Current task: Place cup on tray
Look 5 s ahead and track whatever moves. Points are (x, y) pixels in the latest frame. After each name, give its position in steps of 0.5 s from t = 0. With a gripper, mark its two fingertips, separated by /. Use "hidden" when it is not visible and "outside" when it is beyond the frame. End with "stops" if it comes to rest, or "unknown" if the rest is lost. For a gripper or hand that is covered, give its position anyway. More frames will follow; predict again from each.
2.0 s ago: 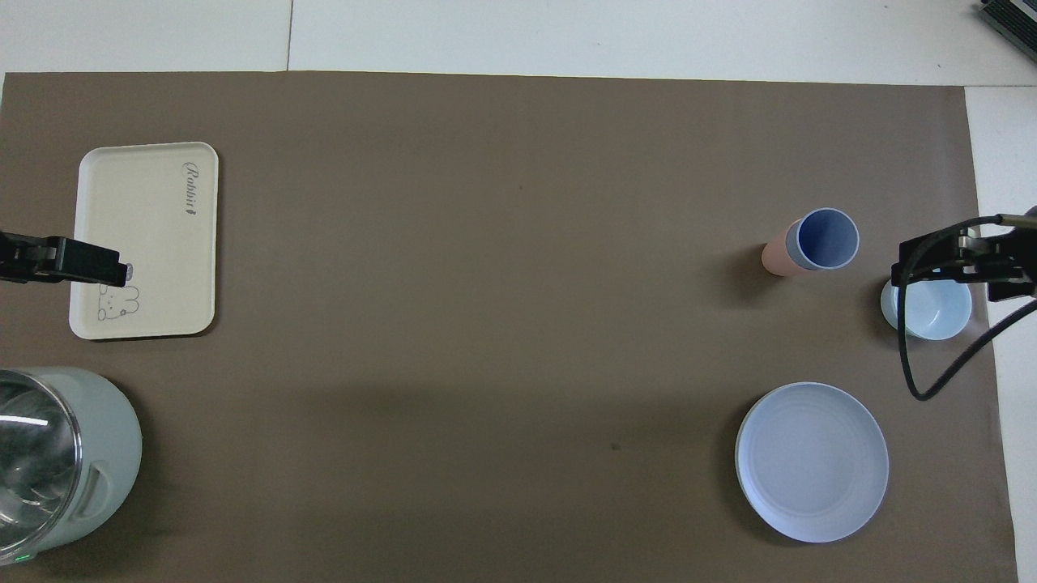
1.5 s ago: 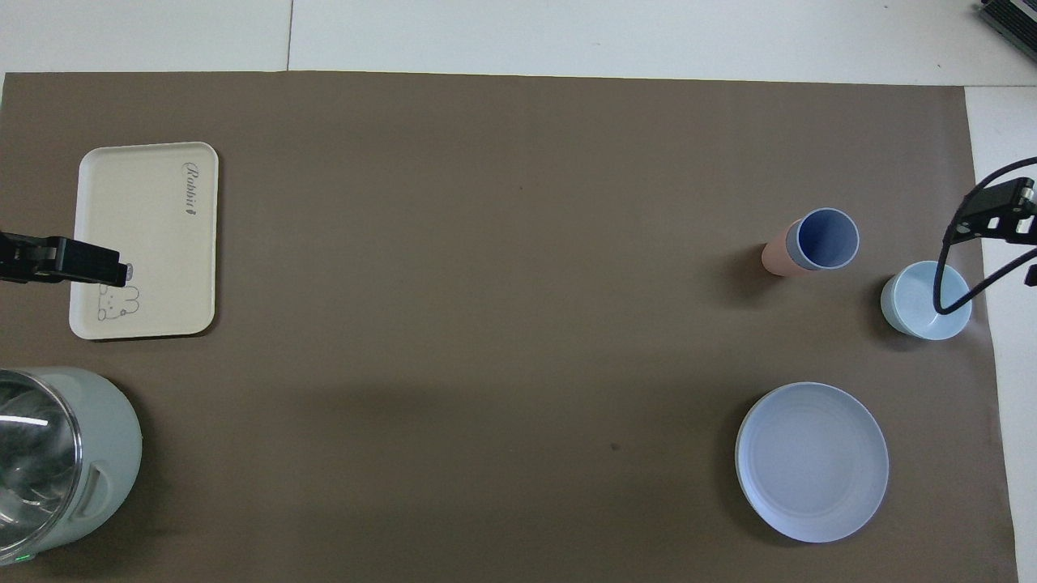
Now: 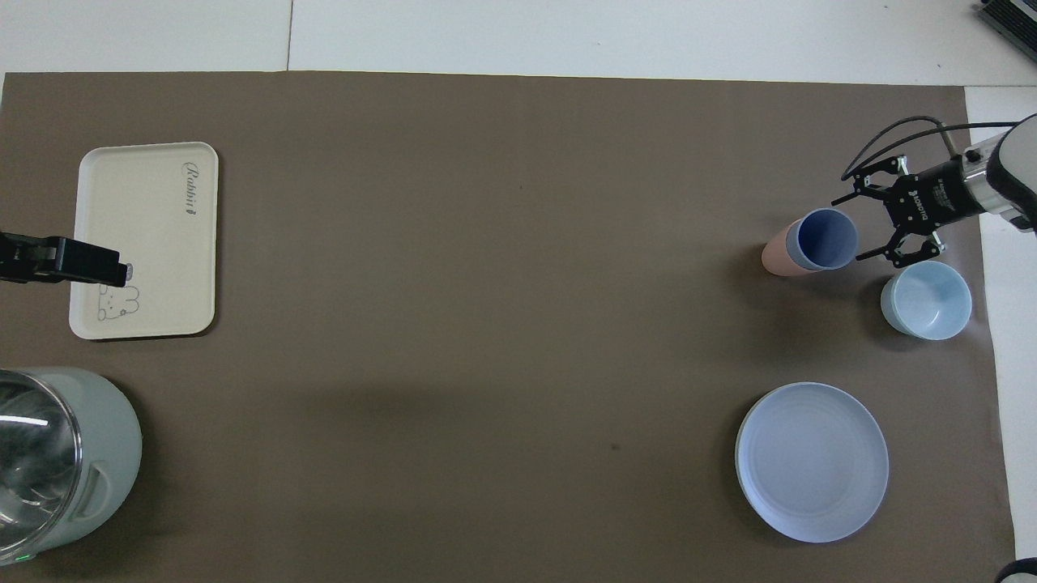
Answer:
blue cup: (815, 243) (815, 243) (807, 244) (773, 245) (690, 237) (592, 226) (544, 232) (532, 238) (533, 236) (533, 236) (529, 226)
pink cup: (799, 249) (799, 249) (792, 250) (762, 249) (703, 243) hidden hidden hidden hidden hidden (549, 232)
robot's left gripper: (115, 274)/(23, 272) (115, 274)/(23, 272) (115, 274)/(23, 272) (115, 274)/(23, 272) (115, 274)/(23, 272) (141, 260)/(50, 259) (412, 213)/(340, 247) (468, 248)/(412, 272) (500, 218)/(453, 245) (516, 222)/(491, 237) (506, 227)/(502, 230)
robot's right gripper: (857, 254)/(834, 204) (828, 269)/(808, 220) (805, 274)/(790, 223) (767, 275)/(750, 228) (688, 272)/(672, 222) (592, 262)/(585, 207) (549, 274)/(543, 218) (545, 275)/(541, 219) (545, 274)/(541, 218) (546, 274)/(541, 218) (551, 266)/(547, 210)

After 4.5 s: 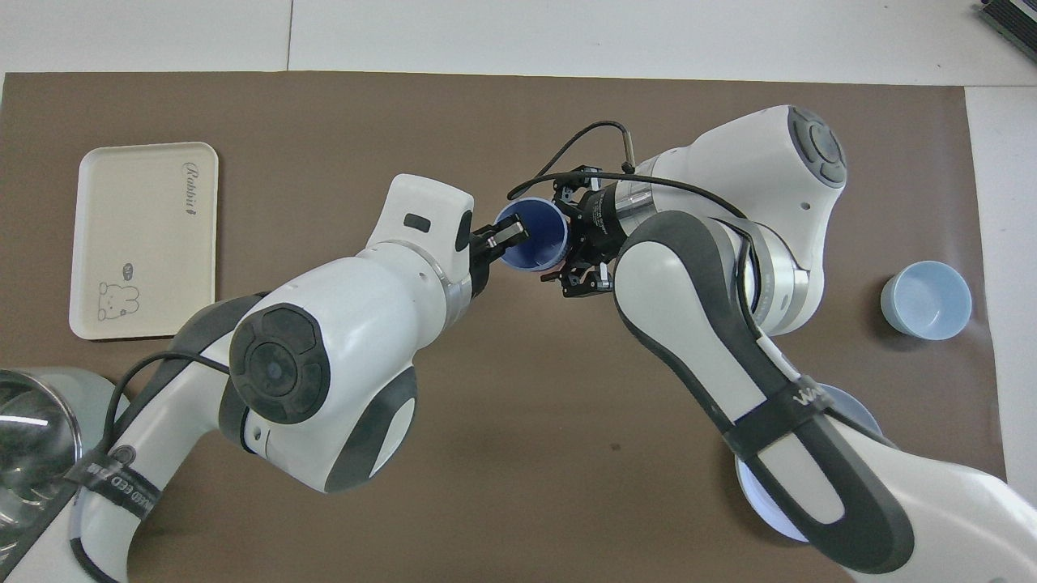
blue cup: (533, 236) (528, 226) (460, 214) (254, 206) (103, 227) (125, 245) stops
pink cup: hidden (549, 232) (570, 224) (660, 205) (763, 216) (778, 235) stops
robot's left gripper: (515, 223)/(492, 236) (506, 227)/(502, 229) (435, 229)/(431, 231) (182, 200)/(178, 202) (55, 222)/(51, 223) (85, 240)/(82, 241) (100, 223)/(64, 229) (55, 208)/outside (218, 225)/(140, 220) (176, 264)/(86, 259) (142, 269)/(50, 258)
robot's right gripper: (546, 274)/(541, 218) (551, 266)/(547, 210) (558, 259)/(556, 203) (658, 238)/(660, 184) (750, 249)/(753, 199) (765, 261)/(768, 214) (780, 263)/(787, 207) (873, 259)/(874, 196) (926, 292)/(879, 242) (870, 291)/(798, 273) (962, 281)/(872, 263)

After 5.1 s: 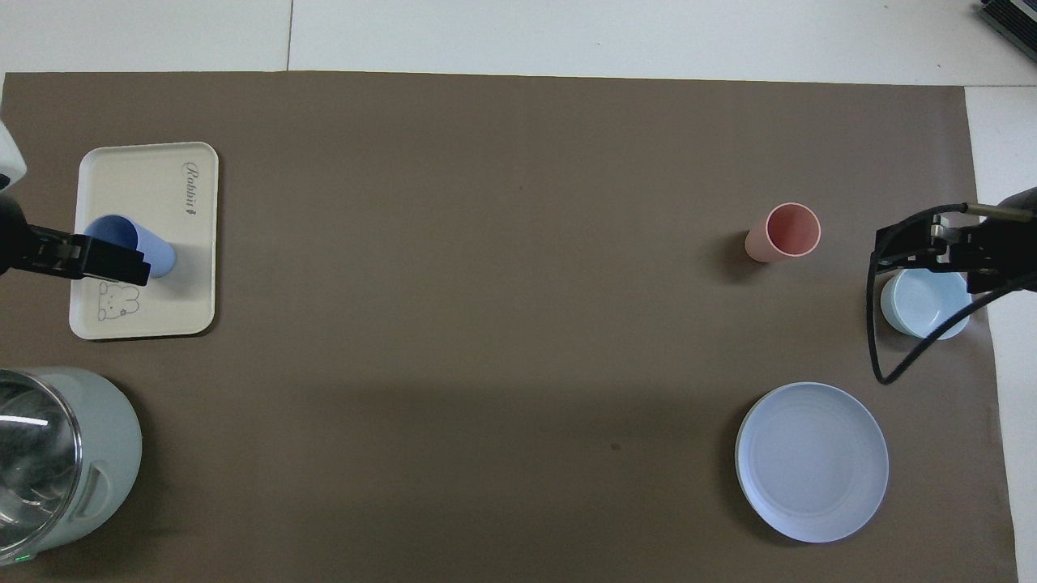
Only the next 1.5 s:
robot's left gripper: (138, 273)/(46, 261) (115, 284)/(23, 272) stops
robot's right gripper: (970, 282)/(878, 264) (975, 294)/(882, 282) (974, 295)/(881, 286) (989, 296)/(895, 286)

